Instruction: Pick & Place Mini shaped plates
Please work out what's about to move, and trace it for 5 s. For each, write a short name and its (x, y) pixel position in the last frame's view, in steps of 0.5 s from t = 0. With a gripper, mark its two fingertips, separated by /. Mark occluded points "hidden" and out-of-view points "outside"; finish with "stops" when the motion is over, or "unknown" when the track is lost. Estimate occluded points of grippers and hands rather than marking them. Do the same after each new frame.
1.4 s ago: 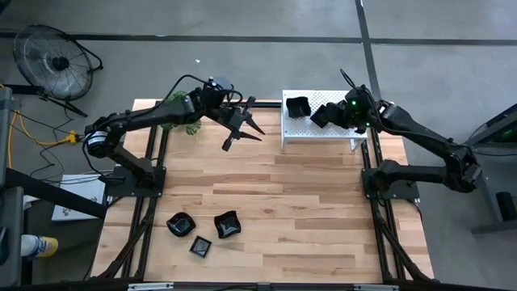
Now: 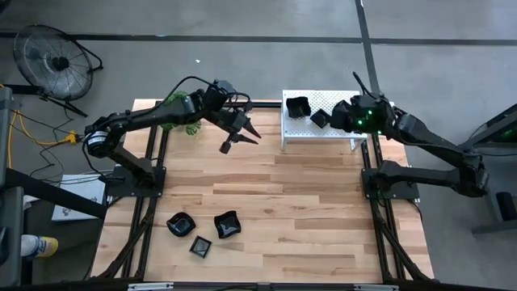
robot's left gripper: (260, 137)/(258, 142) (245, 157)/(243, 161) (245, 176)/(244, 181) (230, 191)/(230, 196) (223, 204)/(224, 210) (223, 206)/(224, 219) (221, 209)/(223, 221) (224, 211)/(225, 220) (224, 212)/(225, 218) stops
robot's right gripper: (325, 118)/(326, 119) (321, 135)/(322, 134) (325, 149)/(326, 147) (328, 158)/(328, 156) (329, 164)/(329, 162) (331, 168)/(331, 165) (332, 170)/(333, 168) (328, 174)/(329, 172) (327, 179)/(328, 176) stops

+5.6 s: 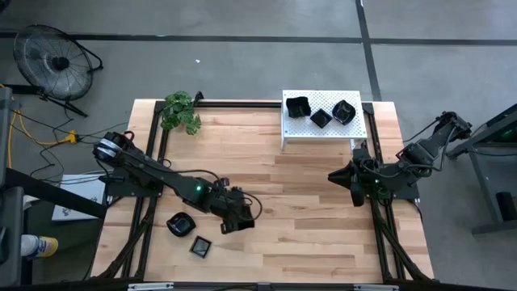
black wavy-edged square plate: (242, 217) (261, 207) (274, 183) (281, 172) (289, 163) (295, 157) (297, 140) (298, 117) (303, 108) (301, 99) (301, 99)
robot's left gripper: (238, 207)/(238, 207) (255, 196)/(255, 196) (264, 173)/(264, 173) (268, 161)/(268, 161) (278, 155)/(278, 155) (283, 149)/(283, 149) (284, 133)/(284, 133) (285, 111)/(285, 111) (292, 101)/(292, 101) (290, 91)/(290, 91) (291, 92)/(291, 92)
robot's right gripper: (328, 179)/(329, 176) (326, 170)/(326, 168) (315, 174)/(316, 171) (315, 176)/(317, 174) (315, 175)/(317, 172) (315, 175)/(317, 171) (317, 167)/(325, 159) (310, 149)/(319, 142) (304, 134)/(314, 129) (304, 124)/(313, 120) (303, 115)/(312, 111)

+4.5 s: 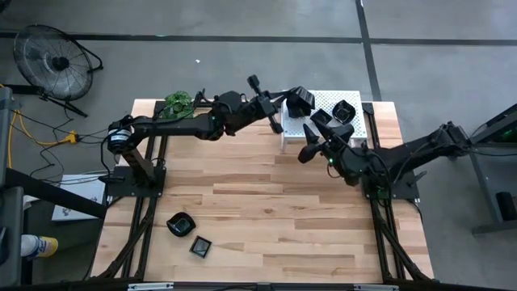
robot's left gripper: (290, 91)/(290, 91) (291, 92)/(291, 92) (291, 92)/(291, 92) (291, 92)/(291, 92) (291, 91)/(291, 91) (293, 93)/(293, 93) (294, 96)/(294, 96) (294, 97)/(295, 102) (291, 92)/(294, 100) (286, 89)/(289, 100) (264, 74)/(267, 85)
robot's right gripper: (304, 124)/(313, 120) (303, 115)/(312, 111) (304, 108)/(312, 105) (304, 107)/(310, 105) (306, 106)/(311, 104) (308, 105)/(309, 105) (307, 106)/(307, 106) (308, 105)/(308, 105) (308, 105)/(308, 105) (309, 105)/(309, 105) (309, 98)/(309, 98)

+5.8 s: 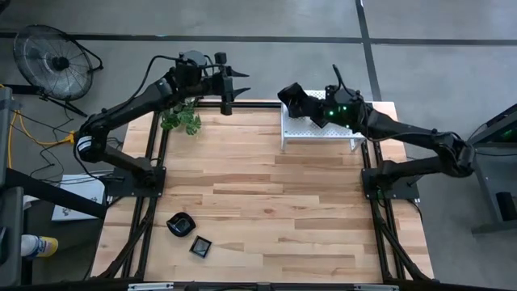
black wavy-edged square plate: (292, 95) (296, 97) (299, 98) (298, 99) (296, 101) (296, 102) (297, 104) stops
robot's left gripper: (248, 76)/(249, 87) (247, 77)/(248, 88) (246, 81)/(247, 92) (246, 82)/(246, 92) (245, 81)/(246, 92) (245, 84)/(245, 94) (244, 84)/(245, 95) (243, 87)/(244, 97) (233, 92)/(233, 102) (219, 115)/(220, 126) (218, 141)/(220, 151)
robot's right gripper: (297, 101)/(297, 101) (301, 104)/(301, 104) (301, 108)/(301, 108) (301, 111)/(301, 112) (296, 113)/(296, 114) (298, 112)/(298, 113) (298, 111)/(299, 114) (290, 109)/(292, 113) (288, 115)/(290, 116) (308, 123)/(310, 122) (313, 151)/(313, 148)

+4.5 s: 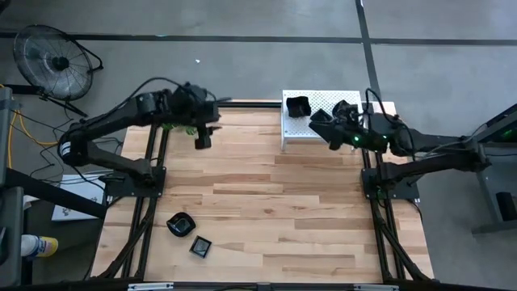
black rounded plate: (181, 224) (181, 224) (181, 224) (181, 224) (181, 224) (181, 224) (181, 224) (185, 225) (190, 225) (206, 212) (223, 173)
robot's left gripper: (219, 115)/(220, 126) (218, 141)/(220, 151) (207, 173)/(210, 182) (189, 198)/(191, 206) (178, 214)/(180, 222) (173, 207)/(176, 216) (175, 209)/(178, 217) (178, 214)/(179, 219) (181, 219)/(181, 219) (200, 203)/(200, 203) (212, 165)/(212, 165)
robot's right gripper: (308, 123)/(310, 122) (313, 151)/(313, 148) (329, 177)/(329, 171) (342, 183)/(341, 177) (342, 184)/(341, 178) (342, 184)/(341, 178) (342, 184)/(341, 178) (342, 180)/(342, 175) (342, 181)/(341, 175) (341, 181)/(341, 175) (325, 173)/(328, 167)

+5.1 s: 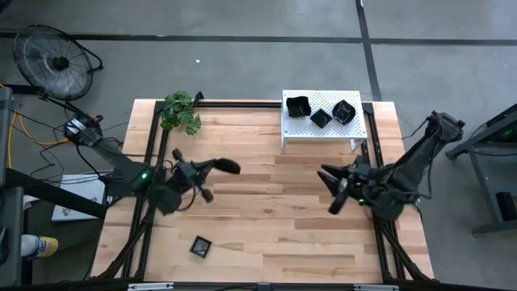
black rounded plate: (226, 166) (245, 139) (251, 116) (254, 113) (255, 114) (256, 117) (260, 117) (291, 99) (350, 70) (365, 65) (368, 74)
robot's left gripper: (216, 159)/(216, 159) (234, 133)/(234, 133) (241, 110)/(241, 110) (244, 106)/(244, 106) (245, 107)/(245, 107) (246, 108)/(246, 108) (248, 114)/(251, 120) (225, 98)/(231, 108) (200, 98)/(206, 108) (195, 99)/(201, 109) (198, 103)/(203, 113)
robot's right gripper: (319, 171)/(323, 165) (291, 151)/(296, 145) (271, 141)/(278, 133) (260, 125)/(271, 116) (265, 120)/(270, 116) (267, 118)/(267, 117) (266, 119)/(266, 119) (300, 102)/(300, 102) (361, 76)/(361, 76) (374, 71)/(374, 71) (380, 77)/(380, 77)

